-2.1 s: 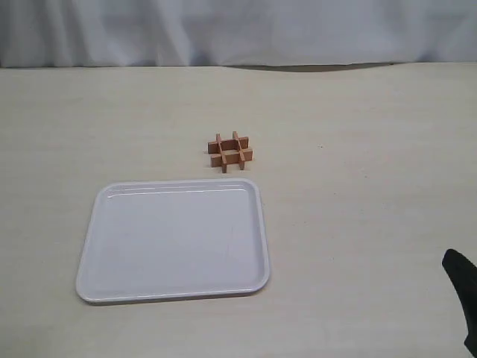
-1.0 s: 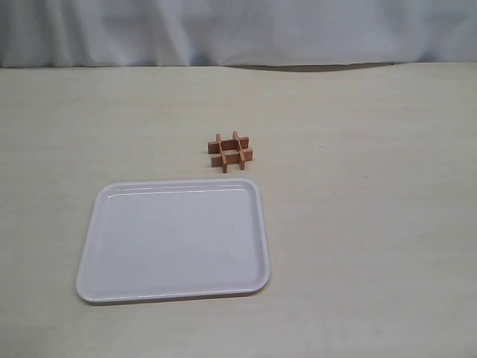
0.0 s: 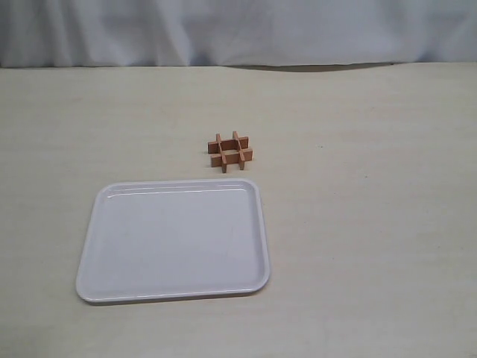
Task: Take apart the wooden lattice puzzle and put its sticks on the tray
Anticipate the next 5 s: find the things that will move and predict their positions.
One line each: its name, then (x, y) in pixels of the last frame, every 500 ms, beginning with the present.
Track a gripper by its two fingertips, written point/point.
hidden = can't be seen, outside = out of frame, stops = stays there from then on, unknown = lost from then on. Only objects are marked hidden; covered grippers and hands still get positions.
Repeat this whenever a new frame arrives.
robot's right gripper: outside outside outside (470, 34)/(476, 34) (323, 169)/(326, 168) (233, 175)/(266, 165) (228, 176)/(261, 165) (236, 167)/(263, 160) (234, 162)/(259, 156) (233, 162)/(258, 156) (235, 163)/(249, 160)

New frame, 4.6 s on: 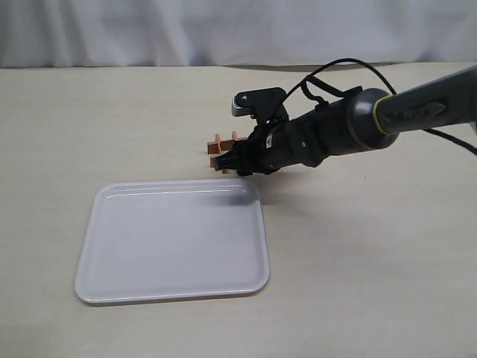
notched wooden stick: (238, 150) (238, 138) (238, 127) (224, 111) (137, 185) (131, 228) (148, 258) stops
notched wooden stick: (221, 153) (221, 153) (221, 152) (221, 152) hidden hidden (221, 152) (221, 152) (221, 152) (221, 152) (222, 138)
robot's right gripper: (233, 163)/(257, 157) (235, 163)/(249, 160) (240, 143)/(244, 142) (233, 117)/(237, 116) (159, 214)/(162, 211) (151, 243)/(154, 241) (148, 246)/(172, 227) (195, 158)/(222, 144) (220, 170)/(237, 163) (223, 166)/(236, 161) (227, 152)/(231, 151)

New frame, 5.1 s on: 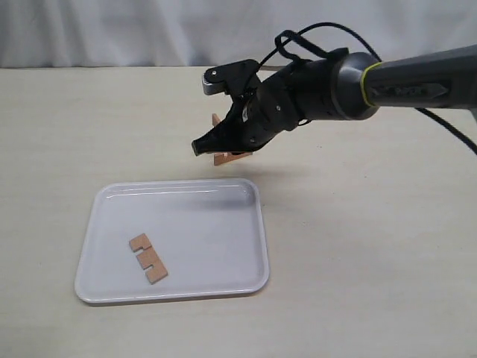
notched wooden stick: (222, 133) (192, 143) (157, 186) (160, 234) (164, 249) stops
robot's right gripper: (228, 145)/(232, 144) (225, 123)/(229, 121) (170, 202)/(174, 198) (178, 257)/(182, 253) (146, 268)/(188, 233) (195, 177)/(235, 144) (208, 151)/(257, 130) (208, 159)/(256, 139) (206, 159)/(254, 141) stops

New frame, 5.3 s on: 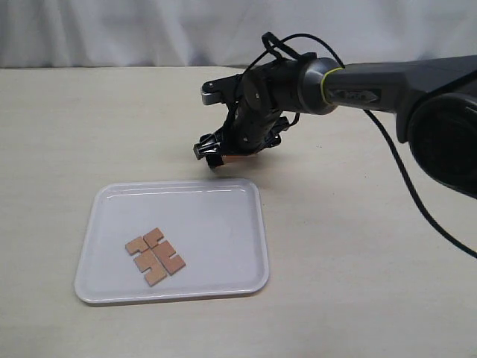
notched wooden stick: (233, 154) (231, 129) hidden hidden hidden (180, 220) stops
robot's right gripper: (211, 164)/(252, 151) (209, 135)/(250, 123) (161, 214)/(194, 178) (150, 224)/(183, 186) (147, 236)/(193, 188) (162, 129)/(219, 112) (194, 146)/(244, 128) (200, 146)/(238, 133) (187, 136)/(225, 122) (141, 156)/(182, 128) (191, 222)/(226, 188)

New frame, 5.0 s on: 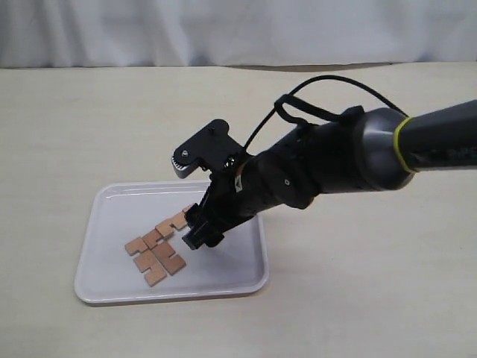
robot's right gripper: (193, 226)/(228, 192) (185, 229)/(235, 189) (179, 187)/(237, 147) (298, 188)/(301, 186) (461, 143)/(466, 143) outside outside outside outside outside outside

